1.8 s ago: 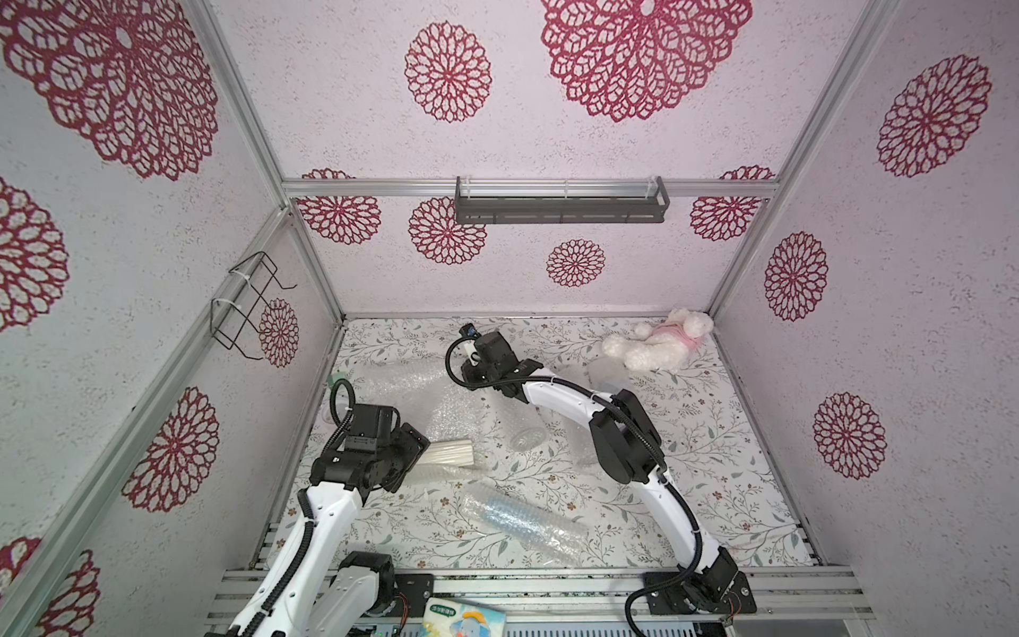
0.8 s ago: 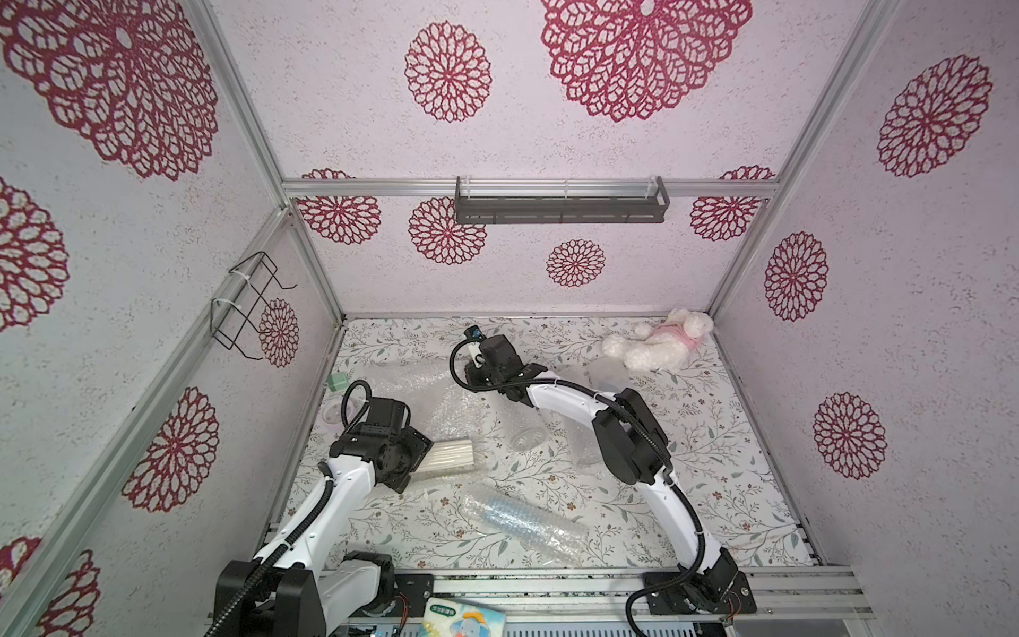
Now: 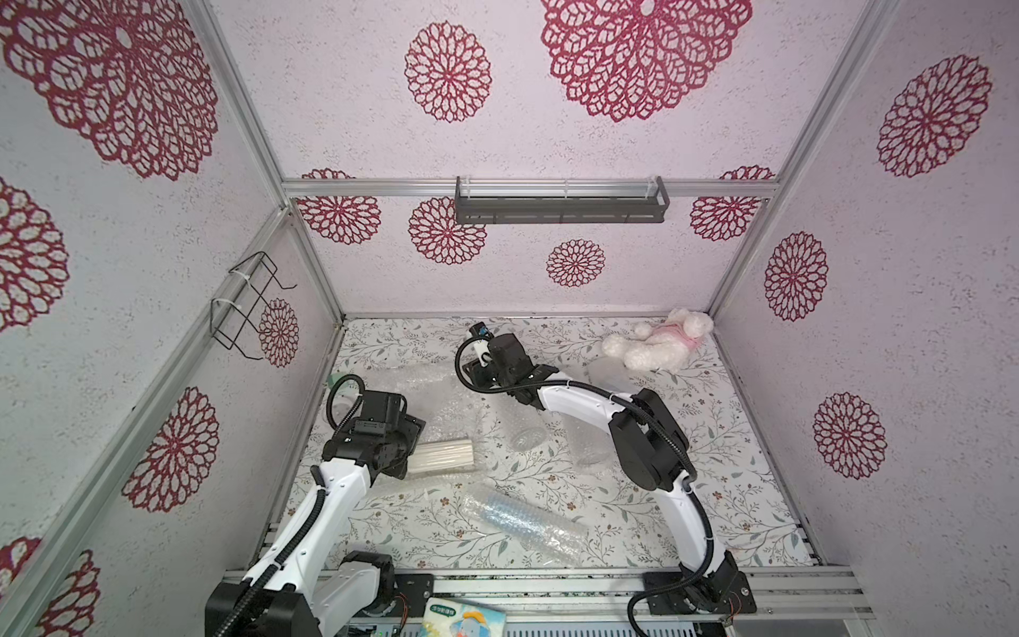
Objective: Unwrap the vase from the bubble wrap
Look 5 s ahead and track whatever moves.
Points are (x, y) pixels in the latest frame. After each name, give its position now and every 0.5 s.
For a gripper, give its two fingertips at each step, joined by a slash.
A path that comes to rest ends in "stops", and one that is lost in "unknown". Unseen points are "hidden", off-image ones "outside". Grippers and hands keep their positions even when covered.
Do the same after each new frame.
white ribbed vase: (433, 455) (433, 455) (433, 455) (433, 455) (433, 454) (432, 437) (436, 420) (449, 387) (463, 346) (486, 346) (509, 347)
robot's left gripper: (405, 460)/(418, 426) (407, 480)/(417, 446) (409, 475)/(415, 442) (420, 475)/(425, 444) (428, 467)/(433, 442) (421, 459)/(428, 435) (418, 429)/(433, 407) (420, 384)/(442, 369) (447, 344)/(473, 339) (488, 343)/(513, 344) (510, 341)/(534, 345)
robot's right gripper: (464, 366)/(476, 360) (461, 365)/(480, 353) (477, 373)/(498, 360) (497, 376)/(518, 363) (518, 381)/(540, 368) (535, 375)/(559, 364) (544, 374)/(568, 365) (562, 377)/(585, 369) (554, 387)/(572, 377) (529, 374)/(539, 363) (526, 369)/(534, 356)

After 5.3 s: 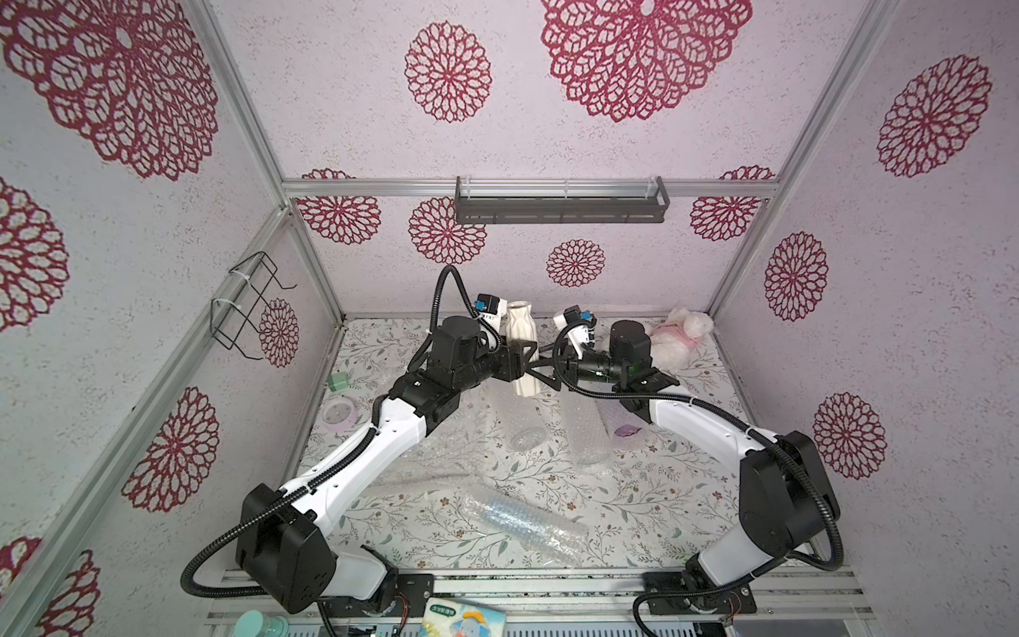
white ribbed vase: (522, 347) (524, 346) (525, 346) (527, 343) (528, 342) (532, 343) (534, 348) (536, 361) (533, 365) (528, 368) (526, 370)
robot's left gripper: (513, 340)/(537, 346) (514, 338)/(537, 344) (517, 336)/(540, 344) (516, 334)/(539, 342) (519, 332)/(541, 340) (527, 330)/(547, 340) (505, 320)/(539, 335) (500, 315)/(531, 329) (519, 314)/(540, 330) (525, 316)/(539, 327) (529, 318)/(539, 325)
robot's right gripper: (524, 368)/(530, 354) (522, 363)/(521, 352) (521, 361)/(518, 350) (520, 360)/(518, 349) (521, 358)/(522, 347) (515, 361)/(514, 350) (513, 364)/(518, 354) (517, 382)/(524, 367) (513, 386)/(519, 371) (507, 393)/(513, 376) (507, 395)/(513, 377)

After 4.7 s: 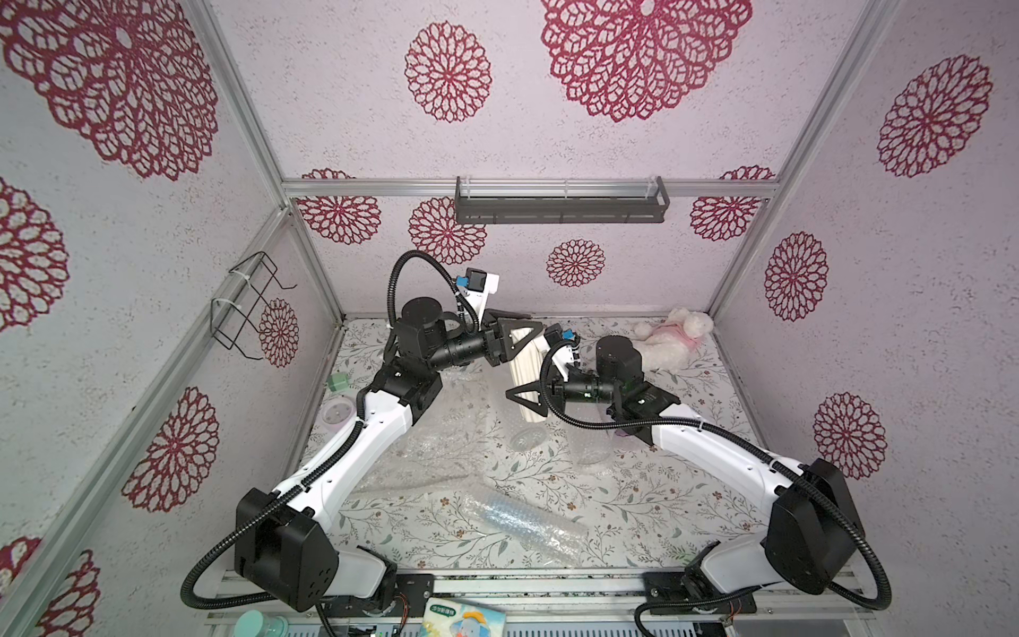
white ribbed vase: (527, 371) (524, 369) (496, 362) (478, 351) (483, 356) (491, 393) (496, 415) (500, 434) hidden hidden hidden
robot's left gripper: (529, 317)/(539, 325) (523, 319)/(535, 325) (484, 313)/(503, 315) (464, 309)/(483, 310) (474, 317)/(493, 319) (479, 353)/(499, 355) (485, 385)/(504, 388) (493, 394)/(512, 398) (471, 390)/(491, 392) (385, 395)/(406, 386) (321, 428)/(338, 410)
robot's right gripper: (506, 394)/(512, 377) (506, 394)/(516, 373) (531, 372)/(554, 352) (558, 385)/(586, 368) (559, 385)/(588, 369) (563, 382)/(592, 367) (571, 381)/(602, 368) (573, 379)/(605, 366) (571, 380)/(602, 367) (567, 383)/(596, 369) (553, 379)/(581, 364)

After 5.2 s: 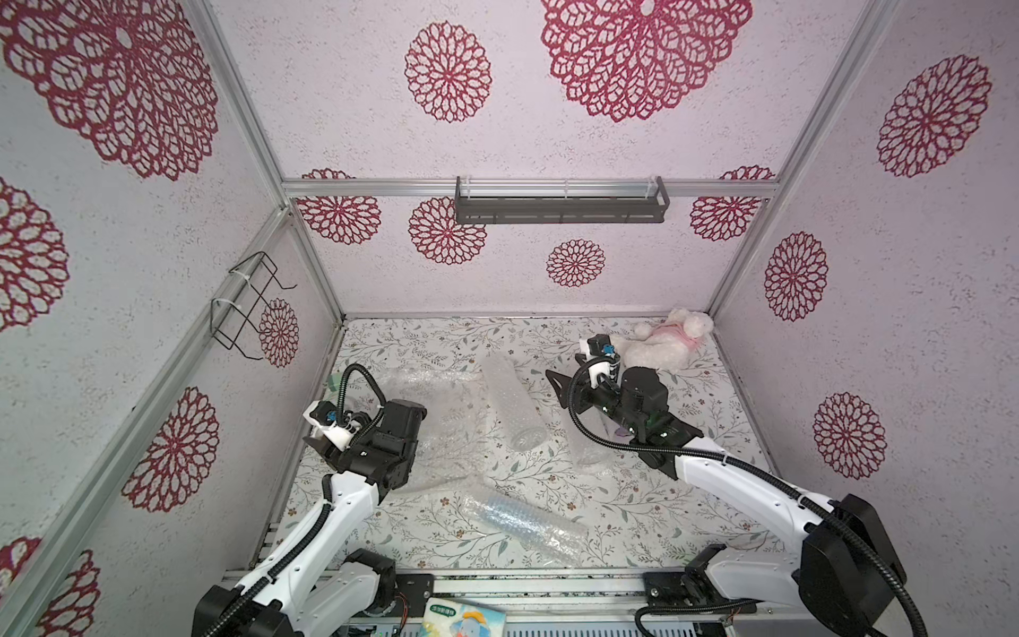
robot's left gripper: (306, 440)/(321, 420) (293, 459)/(306, 441) (299, 443)/(313, 423) (325, 410)/(340, 390) (364, 385)/(381, 367) (388, 378)/(406, 362) (417, 365)/(436, 357) (437, 341)/(457, 338) (437, 324)/(455, 322) (435, 307)/(453, 305) (435, 309)/(452, 307)
robot's right gripper: (547, 372)/(574, 357) (532, 369)/(558, 354) (531, 373)/(557, 357) (527, 375)/(553, 358) (516, 377)/(541, 358) (494, 380)/(518, 361) (492, 373)/(519, 355) (534, 379)/(563, 363) (551, 381)/(579, 367) stops

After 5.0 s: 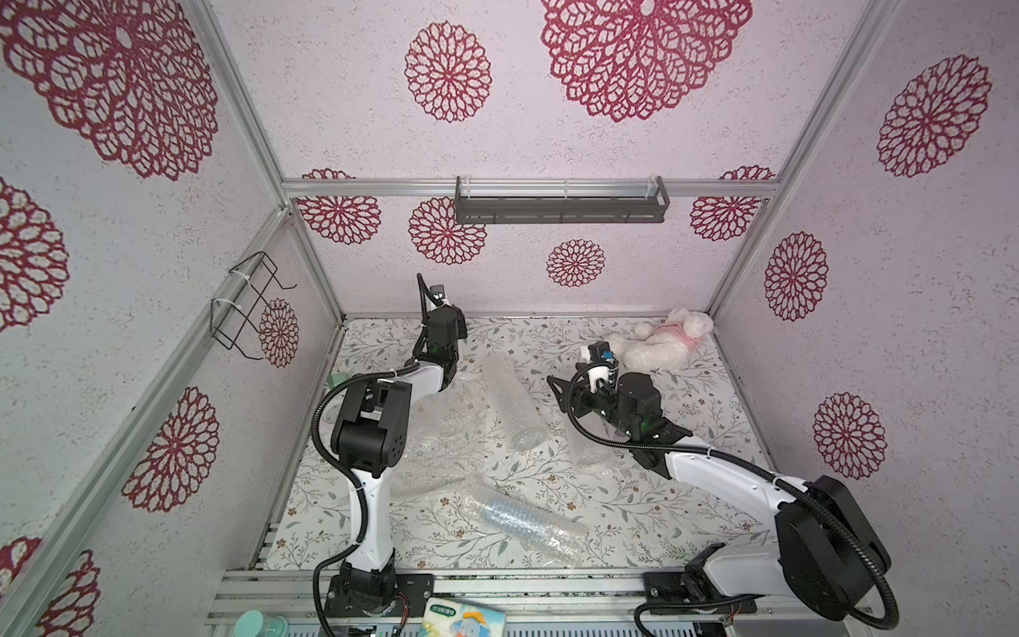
robot's left gripper: (435, 309)/(452, 307) (427, 307)/(460, 302) (412, 293)/(450, 286) (387, 312)/(428, 300) (355, 380)/(396, 355) (402, 406)/(440, 385) (422, 408)/(455, 386) (432, 412)/(462, 388) (434, 412)/(463, 388) (445, 420)/(477, 399) (469, 422)/(499, 403)
robot's right gripper: (548, 378)/(576, 365) (548, 377)/(575, 363) (545, 380)/(572, 368) (535, 391)/(561, 377) (517, 409)/(543, 392) (514, 416)/(535, 401) (504, 418)/(518, 406) (510, 417)/(512, 415) (510, 409)/(511, 408) (530, 405)/(531, 405) (536, 401)/(537, 401)

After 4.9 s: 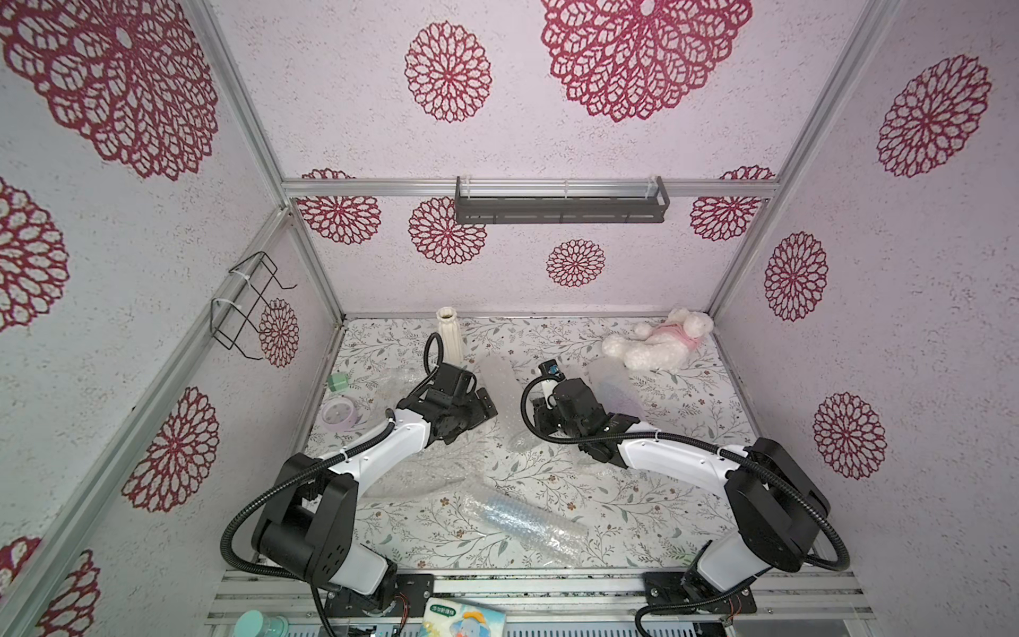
whitish bubble-wrapped bundle: (508, 401) (511, 401) (513, 402) (513, 404) (515, 408) (517, 412) stops
robot's left gripper: (463, 426)/(494, 407) (489, 405)/(519, 386) (491, 418)/(520, 399) (490, 419)/(519, 400) (489, 420)/(519, 402) (495, 429)/(527, 413) (494, 434)/(527, 419) (494, 436)/(527, 421) (495, 437)/(528, 423) (479, 442)/(512, 428) (478, 442)/(512, 428)
robot's right gripper: (535, 402)/(536, 402) (535, 401)/(536, 400) (538, 404)/(539, 403) (542, 401)/(544, 400) (547, 398)/(548, 398) (560, 409)/(561, 409) (571, 419)/(572, 419) (569, 421)/(574, 419) (560, 423)/(569, 420) (544, 427)/(557, 422) (533, 430)/(546, 424)

